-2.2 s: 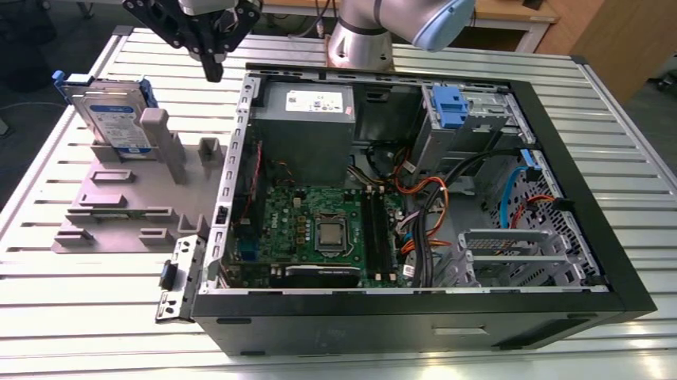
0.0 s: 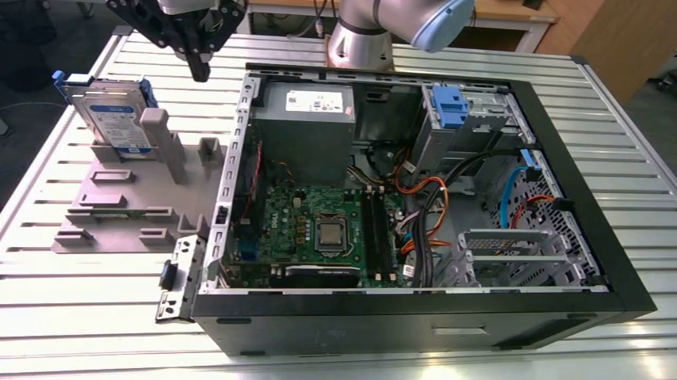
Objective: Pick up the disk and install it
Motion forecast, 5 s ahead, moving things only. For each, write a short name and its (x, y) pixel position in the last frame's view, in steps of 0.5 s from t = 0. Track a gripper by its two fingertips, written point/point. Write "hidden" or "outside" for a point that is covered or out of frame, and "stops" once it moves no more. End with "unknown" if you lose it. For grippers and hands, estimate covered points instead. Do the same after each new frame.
gripper: (209, 80)/(208, 80) (205, 80)/(205, 80) (203, 80)/(202, 80) (200, 80)/(199, 80) (197, 80)/(197, 80) (194, 80)/(194, 80) (192, 80)/(191, 80) (189, 80)/(188, 80) (186, 80)/(186, 80) stops

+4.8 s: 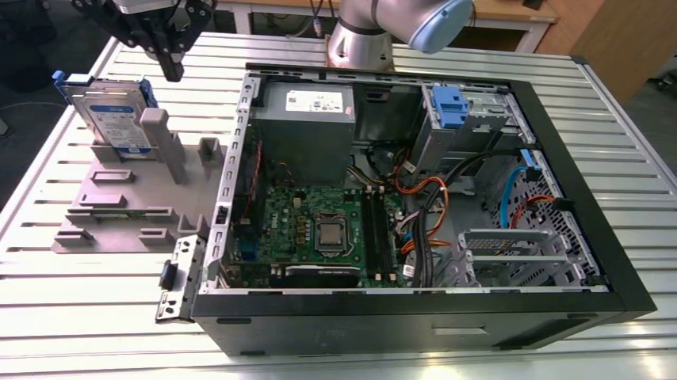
gripper: (182, 80)/(182, 80) (179, 80)/(179, 80) (176, 80)/(176, 80) (173, 80)/(173, 80) (170, 80)/(170, 80) (167, 80)/(166, 80) (163, 80)/(163, 80) (160, 80)/(159, 80) (156, 80)/(156, 80) (153, 80)/(152, 80) (150, 80)/(149, 80)

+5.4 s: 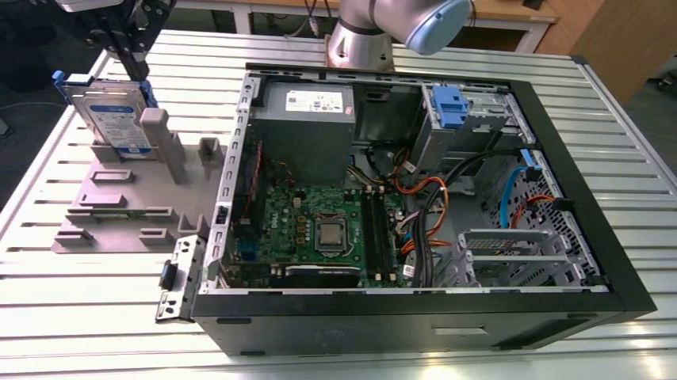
gripper: (147, 80)/(147, 80) (145, 80)/(144, 80) (142, 80)/(141, 80) (138, 80)/(137, 80) (133, 80)/(133, 80) (126, 79)/(125, 79) (122, 75)/(121, 75) (120, 75)/(119, 75) stops

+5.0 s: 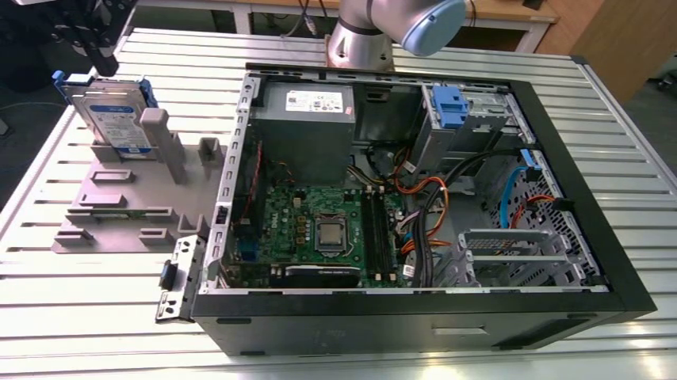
gripper: (116, 75)/(116, 75) (115, 75)/(114, 75) (114, 75)/(113, 75) (112, 75)/(112, 75) (112, 75)/(112, 75) (112, 75)/(111, 75) (107, 74)/(107, 74) (100, 72)/(99, 72) (92, 68)/(91, 68) (84, 63)/(83, 63) (77, 61)/(77, 61)

